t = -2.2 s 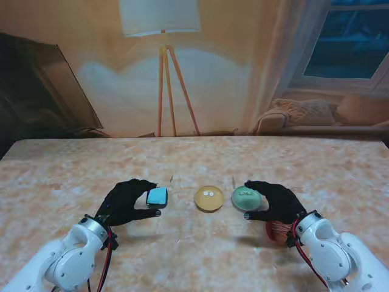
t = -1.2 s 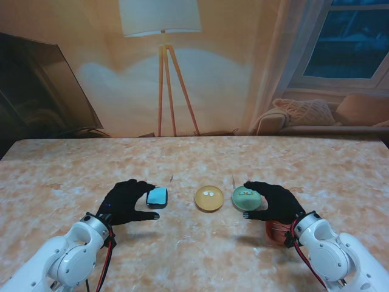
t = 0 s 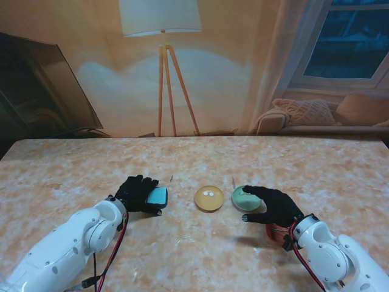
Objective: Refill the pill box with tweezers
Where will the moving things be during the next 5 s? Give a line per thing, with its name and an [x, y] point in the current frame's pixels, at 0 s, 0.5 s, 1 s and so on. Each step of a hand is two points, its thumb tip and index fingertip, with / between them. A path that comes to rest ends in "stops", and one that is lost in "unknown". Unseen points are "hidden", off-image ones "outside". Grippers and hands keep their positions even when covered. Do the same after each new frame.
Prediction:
blue-lidded pill box: [157, 197] [157, 197] [158, 198] [163, 206] [171, 220] [179, 232] [182, 236] stops
left black-gloved robot hand: [160, 213]/[158, 182] [162, 212]/[159, 185] [164, 213]/[160, 186] [169, 221]/[165, 193] [177, 236]/[174, 206] [185, 250]/[183, 218] [185, 255]/[185, 218] [182, 255]/[180, 218] [179, 254]/[176, 222] stops
right black-gloved robot hand: [243, 218]/[243, 189] [244, 216]/[244, 188] [245, 215]/[246, 187] [244, 214]/[246, 186] [243, 213]/[245, 185] [242, 212]/[244, 184] [242, 211]/[243, 186] [241, 211]/[240, 188] [235, 210]/[234, 193] [220, 207]/[224, 205] [202, 212]/[209, 221]

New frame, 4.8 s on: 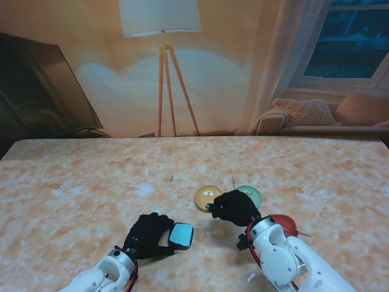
right black-gloved robot hand: [207, 207]/[213, 215] [195, 219]/[203, 228] [188, 224]/[197, 234] [186, 223]/[194, 234] [182, 218]/[191, 229] [187, 224]/[195, 236] [187, 224]/[195, 236] [185, 221]/[193, 233] [182, 218]/[191, 229] [177, 207]/[184, 218] [172, 206]/[179, 214]

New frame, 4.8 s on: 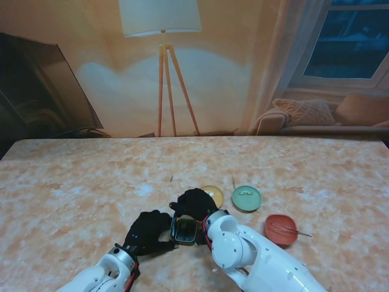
left black-gloved robot hand: [177, 246]/[172, 220] [171, 245]/[165, 219] [162, 231]/[156, 208] [156, 216]/[150, 195] [154, 211]/[148, 190] [155, 210]/[149, 189] [159, 210]/[153, 190] [161, 211]/[154, 192] [161, 211]/[155, 194] [160, 212]/[155, 196] [160, 213]/[155, 197]
right black-gloved robot hand: [170, 205]/[177, 215] [176, 209]/[183, 211] [193, 210]/[197, 203] [218, 214]/[217, 198] [242, 222]/[240, 201] [268, 230]/[266, 209] [284, 238]/[283, 218] [289, 236]/[285, 220] [287, 235]/[283, 222] [284, 233]/[281, 223] [284, 231]/[281, 223]

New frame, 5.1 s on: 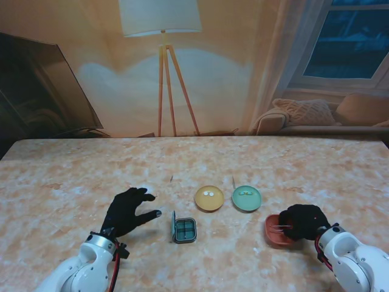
metal tweezers: [291, 228] [292, 226] [292, 226] [298, 224] [299, 217] [280, 203] [270, 196] [265, 191] [264, 190] stops
left black-gloved robot hand: [160, 213]/[155, 198] [160, 214]/[154, 199] [160, 214]/[154, 200] [160, 214]/[154, 200] [159, 212]/[153, 198] [156, 208]/[150, 194] [154, 206]/[147, 192] [151, 205]/[144, 189] stops
right black-gloved robot hand: [284, 231]/[281, 223] [285, 231]/[282, 223] [286, 229]/[284, 221] [292, 228]/[290, 220] [294, 221]/[292, 213] [278, 207]/[276, 199] [270, 199]/[267, 191] [265, 194]/[262, 187] [263, 192]/[260, 186] stops

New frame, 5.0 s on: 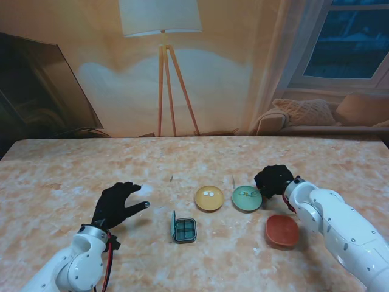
metal tweezers: [262, 189] [261, 189] [261, 189] [253, 186] [239, 193] [220, 206] [206, 219] [205, 224] [205, 222] [212, 212] [237, 199]
small pale green pill: [249, 193] [247, 193] [246, 193] [239, 190] [225, 197] [204, 210] [191, 224] [190, 230] [191, 233] stops
right black-gloved robot hand: [261, 192]/[258, 186] [260, 193]/[258, 186] [259, 192]/[257, 186] [251, 190]/[249, 183] [237, 197]/[235, 189] [218, 209]/[216, 202] [205, 223]/[204, 215] [205, 228]/[202, 220] [203, 226]/[201, 219] [210, 216]/[208, 208] [237, 202]/[235, 194]

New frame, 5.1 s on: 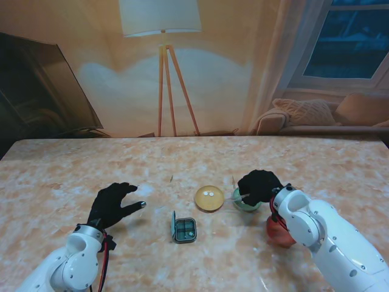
metal tweezers: [242, 197] [248, 194] [255, 190] [253, 189] stops
right black-gloved robot hand: [243, 200]/[241, 192] [249, 196]/[247, 189] [257, 193]/[253, 186] [255, 190]/[251, 184] stops

